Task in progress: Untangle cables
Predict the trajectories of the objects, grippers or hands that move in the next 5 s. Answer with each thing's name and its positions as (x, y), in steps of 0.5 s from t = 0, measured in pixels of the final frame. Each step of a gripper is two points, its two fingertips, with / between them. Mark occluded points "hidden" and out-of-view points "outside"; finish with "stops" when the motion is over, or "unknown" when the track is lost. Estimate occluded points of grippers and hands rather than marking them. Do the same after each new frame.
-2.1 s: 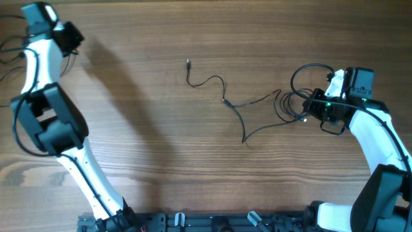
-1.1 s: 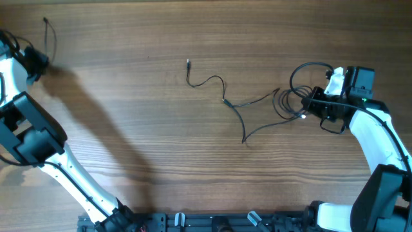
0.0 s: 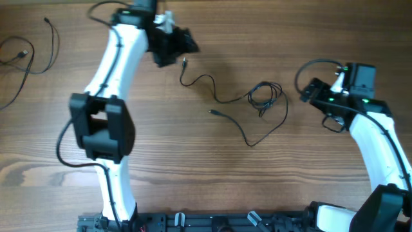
thin wavy black cable: (232, 90) (230, 86) (230, 86) (230, 86) (230, 86) (230, 81) (223, 73) (211, 63) (172, 49) (102, 52) (99, 58)
coiled black cable: (256, 111) (255, 106) (255, 106) (255, 106) (255, 106) (254, 106) (254, 104) (254, 101) stops
robot's left gripper: (181, 61)/(202, 51) (223, 89)/(251, 76) (241, 89)/(261, 76) (252, 88)/(267, 90) (259, 84)/(259, 84) (256, 58)/(256, 58) (242, 54)/(242, 54) (219, 43)/(219, 43) (160, 10)/(160, 10) (73, 11)/(73, 11) (92, 53)/(111, 40)
robot's right gripper: (306, 91)/(331, 107) (315, 97)/(337, 117) (313, 98)/(336, 117) (313, 98)/(335, 117) (308, 99)/(329, 117) (267, 99)/(282, 105) (259, 106)/(281, 116) (272, 111)/(289, 118) (277, 124)/(277, 125) (276, 123)/(277, 124) (274, 117)/(274, 117)

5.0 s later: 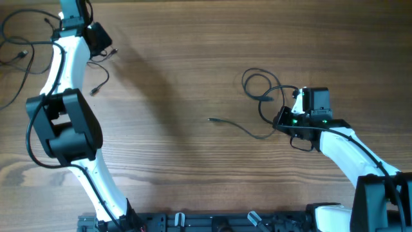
thin wavy black cable: (99, 59) (99, 47) stops
coiled black cable: (253, 101) (249, 96) (249, 97) (249, 98) (248, 98) (247, 99) (239, 102) (223, 107) (225, 108) stops
robot's left gripper: (93, 50)/(108, 40) (106, 39)/(127, 19) (168, 52)/(194, 37) (221, 75)/(245, 69) (231, 88)/(250, 85) (231, 90)/(248, 91) (230, 99)/(233, 100) (198, 105)/(198, 105) (205, 127)/(224, 120) (210, 138)/(229, 120) (221, 132)/(228, 123)
robot's right gripper: (274, 118)/(275, 118) (248, 92)/(249, 92) (279, 100)/(299, 119) (309, 110)/(329, 133) (306, 118)/(328, 139) stops

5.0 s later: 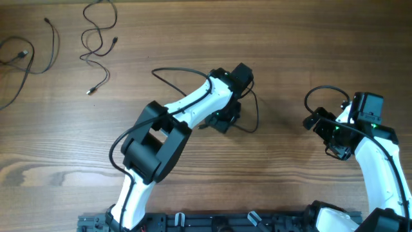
coiled black cable: (229, 108) (207, 123) (158, 116) (174, 117) (184, 117) (184, 117) (182, 118) (178, 121) (130, 126) (62, 126) (61, 127)
robot's left gripper: (221, 132)/(228, 123) (188, 132)/(188, 132) (106, 111)/(106, 111) (124, 110)/(124, 110) (188, 117)/(190, 113) (199, 134)/(215, 109) (200, 123)/(218, 101) (198, 113)/(199, 112) (113, 103)/(113, 103) (24, 131)/(24, 131) (43, 139)/(42, 121)

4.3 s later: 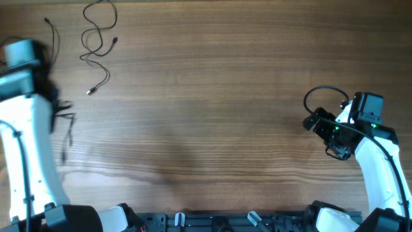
coiled black cable: (63, 126) (61, 127) (60, 128) (64, 132) (67, 134) stops
robot's left gripper: (41, 120)/(41, 120) (36, 137)/(36, 137) (46, 139)/(43, 108) (6, 101)/outside (47, 73)/(57, 39) (140, 50)/(176, 39) (48, 114)/(93, 98) (17, 194)/(64, 170) outside outside outside
robot's right gripper: (305, 121)/(327, 141) (305, 121)/(327, 141) (305, 121)/(327, 141) (304, 123)/(327, 142) (303, 123)/(326, 142) (308, 115)/(331, 134) stops

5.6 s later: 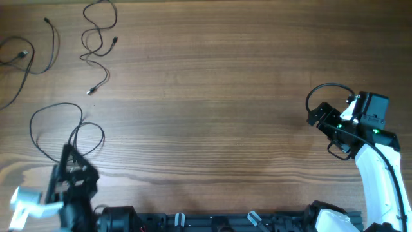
robot's left gripper: (56, 166)/(68, 145) (83, 130)/(105, 116) (95, 127)/(117, 115) (103, 128)/(130, 119) (105, 127)/(134, 120) stops
robot's right gripper: (310, 113)/(333, 133) (311, 113)/(334, 133) (311, 113)/(334, 132) (311, 112)/(334, 131) (311, 112)/(334, 131) (319, 65)/(340, 79) (339, 30)/(366, 37) (352, 18)/(381, 23) (349, 34)/(378, 43) (342, 52)/(377, 51) (347, 105)/(401, 88)

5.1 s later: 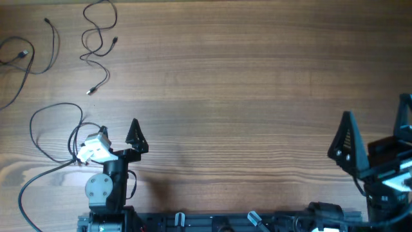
robot's left gripper: (105, 127)/(135, 120) (105, 127)/(135, 120) (105, 127)/(135, 120) (105, 127)/(135, 120) (105, 127)/(135, 120) (107, 126)/(138, 121) (111, 124)/(143, 122) stops
robot's right gripper: (349, 112)/(405, 95) (345, 110)/(399, 95) (344, 110)/(398, 94) (354, 146)/outside (355, 176)/outside (350, 168)/outside (336, 142)/(383, 134) (318, 120)/(357, 118) (307, 118)/(342, 118) (308, 119)/(341, 122) (308, 118)/(342, 122)

